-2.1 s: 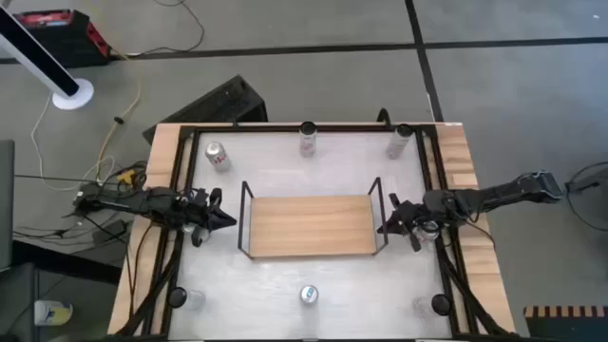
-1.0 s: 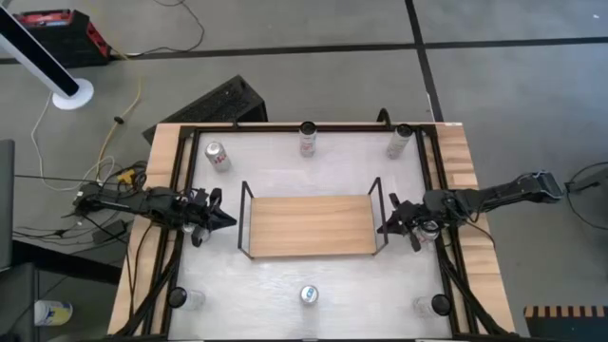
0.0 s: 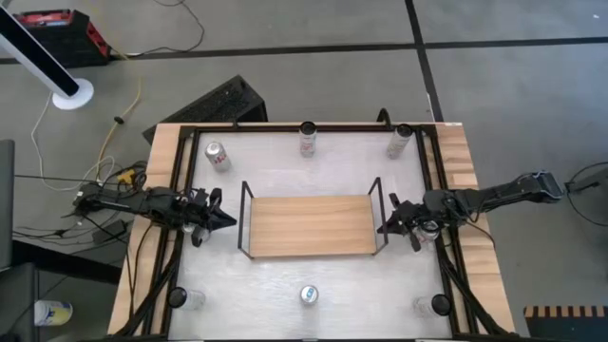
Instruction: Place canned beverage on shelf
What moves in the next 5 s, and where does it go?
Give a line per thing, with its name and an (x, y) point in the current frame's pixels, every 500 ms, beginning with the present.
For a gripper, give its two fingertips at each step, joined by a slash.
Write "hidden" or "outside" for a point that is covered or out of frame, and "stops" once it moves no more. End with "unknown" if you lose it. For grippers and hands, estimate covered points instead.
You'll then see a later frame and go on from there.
robot's left gripper: (237, 223)/(236, 223) (237, 221)/(237, 221) (237, 194)/(237, 194) (236, 188)/(236, 188) (236, 188)/(236, 188) (236, 190)/(236, 191) stops
robot's right gripper: (378, 233)/(377, 232) (378, 233)/(377, 232) (376, 229)/(375, 227) (381, 194)/(381, 193) (396, 196)/(396, 196) (388, 219)/(388, 219) (385, 243)/(385, 242) (394, 241)/(394, 241) (386, 246)/(386, 246) (384, 250)/(384, 249) (422, 234)/(423, 233)

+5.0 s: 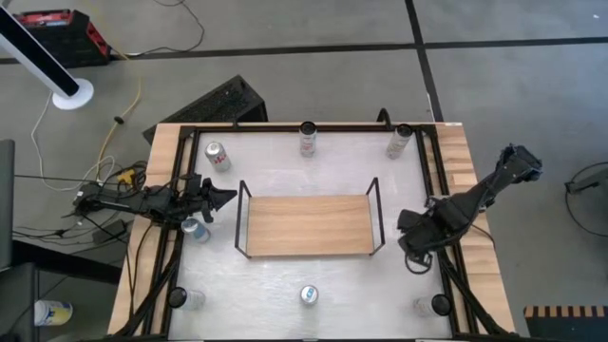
robot's right gripper: (422, 234)/(423, 233) (433, 229)/(433, 228) (430, 224)/(433, 214) (427, 233)/(428, 215) (426, 237)/(419, 219) (428, 241)/(428, 222) (431, 233)/(447, 223) (428, 231)/(445, 223) (424, 228)/(442, 221) stops

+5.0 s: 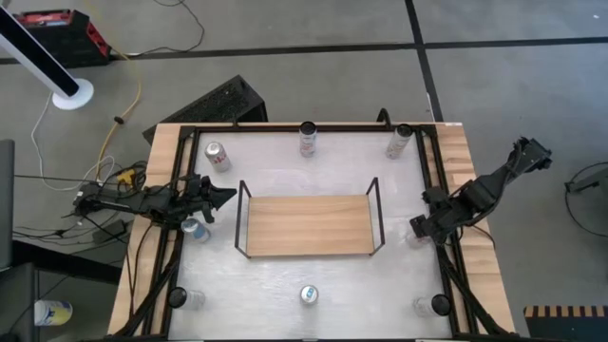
robot's right gripper: (421, 226)/(438, 220) (420, 223)/(437, 217) (419, 216)/(436, 211) (416, 218)/(433, 213) (419, 224)/(436, 218) (419, 224)/(435, 217) (418, 212)/(435, 205) (408, 216)/(423, 208) (410, 226)/(428, 215) (416, 230)/(435, 218) (417, 232)/(436, 219)

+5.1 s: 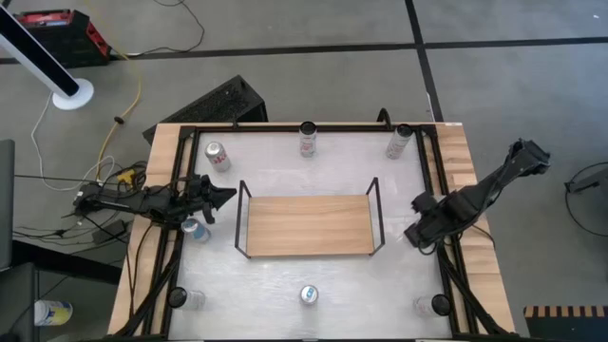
silver soda can with red lettering: (419, 234) (416, 228) (394, 174) hidden hidden hidden hidden (347, 200) stops
robot's right gripper: (417, 232)/(436, 220) (417, 233)/(432, 222) (395, 171)/(413, 158) (346, 171)/(356, 153) (345, 202)/(349, 182) (351, 204)/(354, 185) (348, 205)/(351, 186) (346, 206)/(350, 186) (345, 208)/(349, 187) (346, 206)/(351, 184) (345, 200)/(351, 176)

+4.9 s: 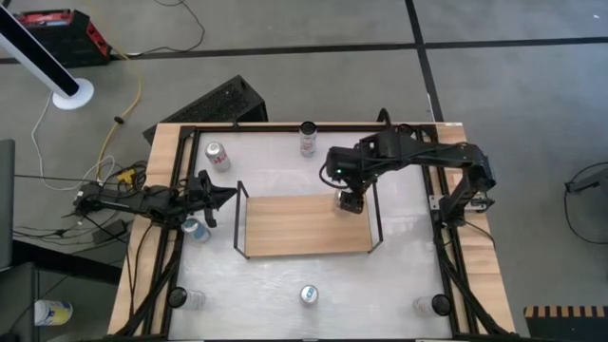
robot's left gripper: (237, 191)/(237, 191) (237, 191)/(237, 191) (237, 193)/(237, 194) (237, 194)/(237, 194) (206, 160)/(206, 160) (210, 145)/(210, 145) (219, 135)/(219, 135) (209, 129)/(219, 133) (203, 140)/(221, 147) stops
robot's right gripper: (345, 199)/(351, 176) (354, 219)/(360, 193) (333, 241)/(339, 211) (342, 233)/(343, 227) (345, 193)/(345, 193) (356, 209)/(356, 208) (364, 232)/(364, 231) (361, 225)/(361, 225) stops

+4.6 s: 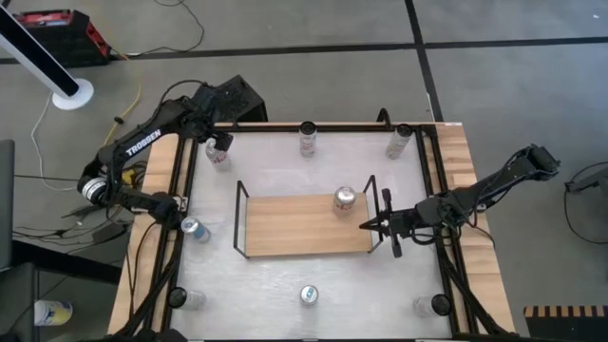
silver soda can with red lettering: (218, 157) (218, 157) (218, 157) (219, 157) (232, 153) (260, 144) (306, 209) (326, 232) stops
robot's left gripper: (205, 135)/(223, 143) (207, 142)/(223, 151) (211, 146)/(227, 154) (212, 147)/(225, 154) (222, 141)/(234, 149) (252, 135)/(264, 146) (303, 201)/(308, 219) (330, 217)/(334, 237) (326, 212)/(330, 231) (323, 220)/(327, 238) (323, 219)/(328, 243)

